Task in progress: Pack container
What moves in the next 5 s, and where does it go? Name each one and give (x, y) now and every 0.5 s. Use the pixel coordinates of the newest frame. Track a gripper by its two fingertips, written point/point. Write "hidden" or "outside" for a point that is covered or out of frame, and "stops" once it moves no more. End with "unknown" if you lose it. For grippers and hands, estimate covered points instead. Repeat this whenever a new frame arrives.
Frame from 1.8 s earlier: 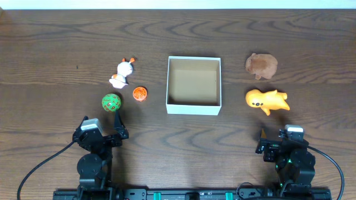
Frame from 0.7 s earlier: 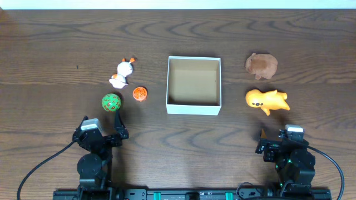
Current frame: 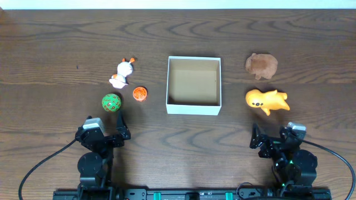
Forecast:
brown plush toy: (261, 66) (261, 66) (261, 66) (261, 66) (262, 67) (263, 70) (255, 64) (241, 51) (187, 74) (185, 76) (185, 79)
robot's left gripper: (92, 117)/(120, 112) (87, 111)/(115, 103) (86, 90)/(117, 81) (92, 88)/(121, 81) stops
robot's right gripper: (255, 124)/(279, 127) (254, 116)/(280, 117) (266, 85)/(297, 89) (261, 65)/(289, 68) (257, 52)/(283, 54) (259, 62)/(267, 63) (264, 65)/(265, 65) (215, 49)/(216, 49) (185, 69)/(186, 69) (176, 69)/(193, 69) (173, 68)/(197, 66)

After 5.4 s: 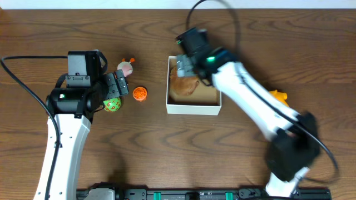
yellow rubber toy: (268, 101) (267, 100) (267, 100) (267, 97) (269, 90) (265, 85) (235, 85) (206, 84) (209, 89) (212, 88) (212, 88)
white cardboard box: (194, 85) (194, 85) (194, 85) (194, 85) (194, 85) (194, 85) (194, 85) (194, 85) (196, 85) (202, 85) (202, 85)
robot's right gripper: (188, 61)/(215, 59) (267, 75)/(296, 87) (267, 99)/(291, 113) (266, 94)/(286, 104) (274, 99)/(274, 99) (270, 75)/(270, 75) (219, 70)/(219, 70) (209, 77)/(209, 77) (209, 89)/(212, 84) (214, 86)/(224, 74) (227, 69)/(251, 57)

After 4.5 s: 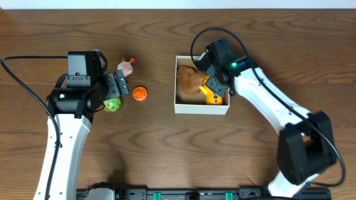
white toy duck: (122, 73) (122, 73) (122, 73) (122, 73) (122, 73) (123, 71) (127, 57) (157, 64) (191, 86) (194, 92) (193, 96)
robot's left gripper: (92, 89)/(121, 81) (92, 89)/(122, 81) (96, 82)/(125, 77) (105, 68)/(129, 72) (103, 76)/(123, 80) (113, 81)/(124, 84) (110, 74)/(118, 75) (150, 69)/(154, 72) (181, 87)/(182, 89) (182, 91)/(187, 96) (184, 93)/(192, 103)
robot's right gripper: (214, 85)/(224, 73) (230, 69)/(255, 59) (258, 77)/(282, 79) (258, 84)/(282, 86) (258, 84)/(282, 86) (259, 85)/(282, 87) (259, 87)/(281, 89) (259, 88)/(282, 90) (259, 90)/(282, 92) stops

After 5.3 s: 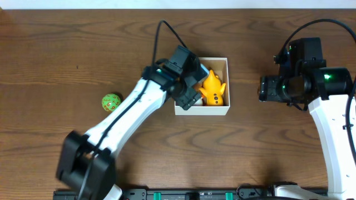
green patterned ball: (111, 103) (111, 103) (111, 103) (111, 103) (112, 104) (114, 106) (138, 85) (196, 67) hidden (204, 92) (206, 93)
robot's left gripper: (180, 82)/(194, 99) (143, 82)/(164, 96) (92, 99)/(116, 95) (100, 102)/(121, 98) (105, 102)/(117, 101) (107, 106)/(112, 106) (133, 81)/(139, 81) (195, 71)/(200, 73) (192, 81)/(210, 89) (189, 75)/(210, 84) (192, 82)/(197, 84)

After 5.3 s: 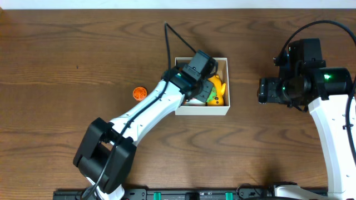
robot's left gripper: (200, 86)/(204, 89) (215, 94)/(219, 97) (219, 97)/(226, 102) (212, 87)/(227, 97) (201, 85)/(214, 92) (162, 73)/(180, 77) (124, 82)/(142, 83) (129, 90)/(147, 93) (131, 93)/(149, 95) (133, 93)/(149, 95) (135, 94)/(147, 95)

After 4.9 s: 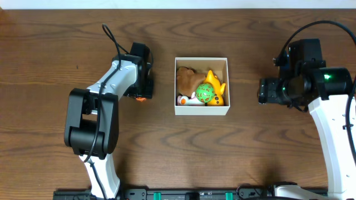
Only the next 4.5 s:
orange slice toy: (141, 94) (139, 84) hidden (191, 91) (190, 94) (189, 98) stops
robot's left gripper: (134, 94)/(147, 95) (132, 95)/(144, 97) (150, 66)/(164, 70) (189, 79)/(201, 86) (179, 84)/(198, 96) (168, 70)/(196, 85) (59, 95)/(105, 94) (28, 128)/(77, 120) stops
robot's right gripper: (259, 94)/(283, 96) (258, 93)/(283, 95) (258, 93)/(283, 94) (258, 92)/(283, 94) (258, 92)/(283, 94) (257, 85)/(282, 86) (270, 96)/(305, 88) (276, 111)/(316, 100) (272, 123)/(311, 112) (276, 119)/(316, 109)

